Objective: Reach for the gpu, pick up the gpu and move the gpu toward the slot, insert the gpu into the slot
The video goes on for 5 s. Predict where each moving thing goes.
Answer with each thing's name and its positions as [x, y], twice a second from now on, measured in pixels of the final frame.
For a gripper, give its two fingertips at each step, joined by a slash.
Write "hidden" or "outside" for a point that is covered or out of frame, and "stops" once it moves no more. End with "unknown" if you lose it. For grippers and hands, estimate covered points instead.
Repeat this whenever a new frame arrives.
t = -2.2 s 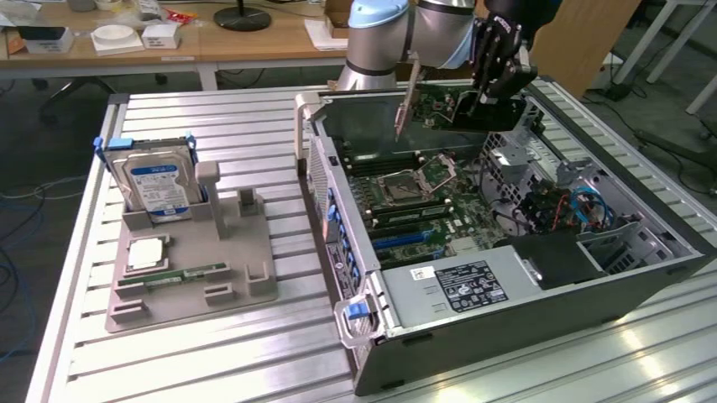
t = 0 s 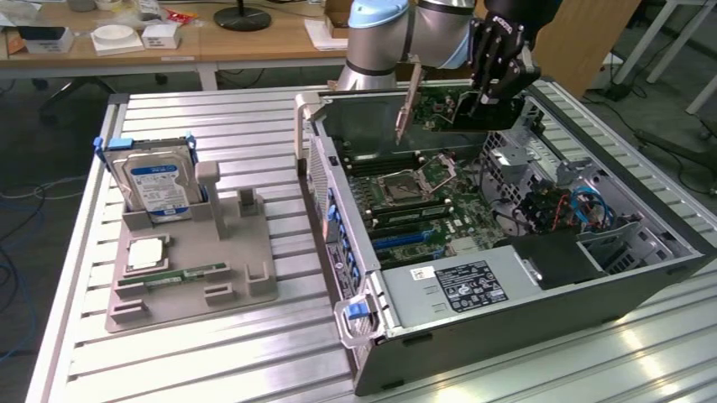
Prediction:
graphics card: [463, 109] [463, 109] [464, 110] [463, 113] [461, 116] [459, 123] [457, 126] [455, 130] [453, 134] [450, 136] [447, 138]
gripper: [471, 108]/[476, 116] [472, 108]/[476, 115] [473, 109]/[478, 116] [471, 112]/[477, 120] [469, 116]/[475, 124] [467, 121]/[472, 128] [465, 124]/[471, 132] [464, 128]/[469, 136] [463, 131]/[468, 138] stops

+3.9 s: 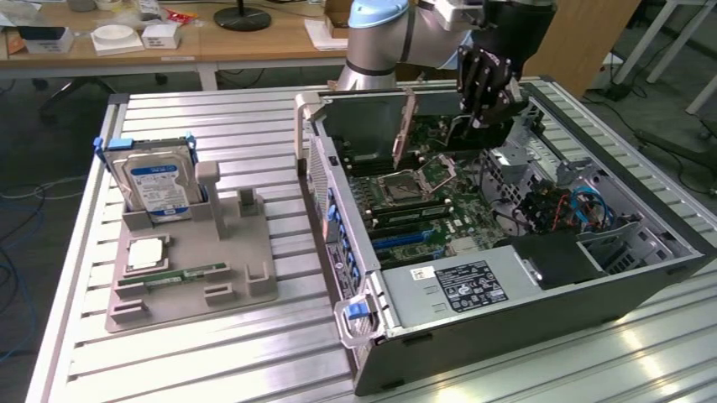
graphics card: [454, 133] [451, 136] [448, 138] [445, 140] [442, 142] [438, 146] [434, 150] [429, 156] [427, 161] [423, 167] [421, 172]
gripper: [463, 130]/[469, 138] [460, 132]/[466, 140] [459, 133]/[464, 140] [453, 135]/[458, 143] [448, 138]/[453, 146] [449, 142]/[455, 150] [443, 147]/[448, 155] [438, 152]/[444, 160] [436, 158]/[441, 166] [432, 163]/[437, 172] [431, 168]/[436, 177]

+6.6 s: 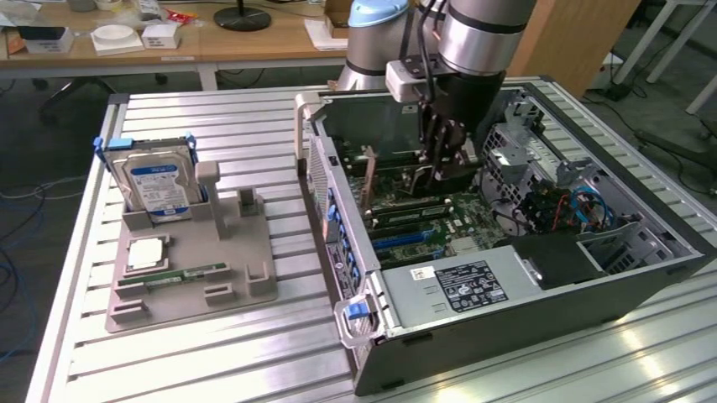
graphics card: [419, 182] [418, 185] [418, 188] [416, 193] [414, 196] [411, 199] [411, 202] [411, 204] [410, 207] stops
gripper: [428, 178]/[433, 187] [428, 181]/[432, 189] [427, 184]/[431, 193] [424, 188]/[428, 197] [424, 192]/[429, 201] [422, 195]/[426, 204] [421, 198]/[426, 207] [420, 200]/[424, 209] [420, 202]/[424, 211] [419, 205]/[424, 214] [418, 209]/[422, 218]

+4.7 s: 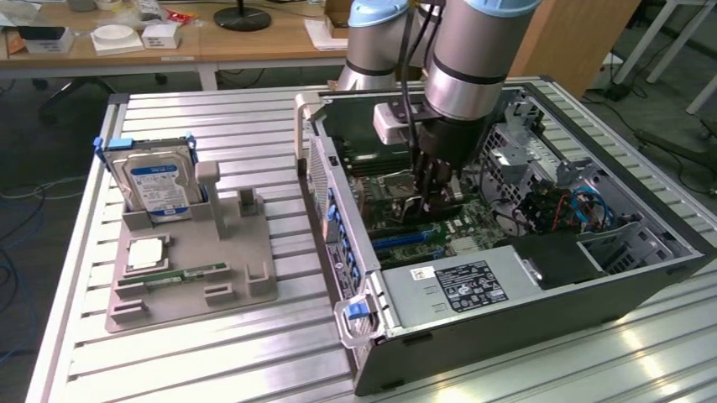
graphics card: [408, 210] [408, 213] [407, 216] [406, 218] [405, 220] [404, 221] [404, 222] stops
gripper: [419, 207]/[423, 216] [417, 210]/[422, 219] [417, 213]/[421, 222] [416, 216]/[420, 225] [415, 217]/[419, 226] [414, 218]/[418, 227] [413, 219]/[418, 228] [412, 220]/[416, 228] stops

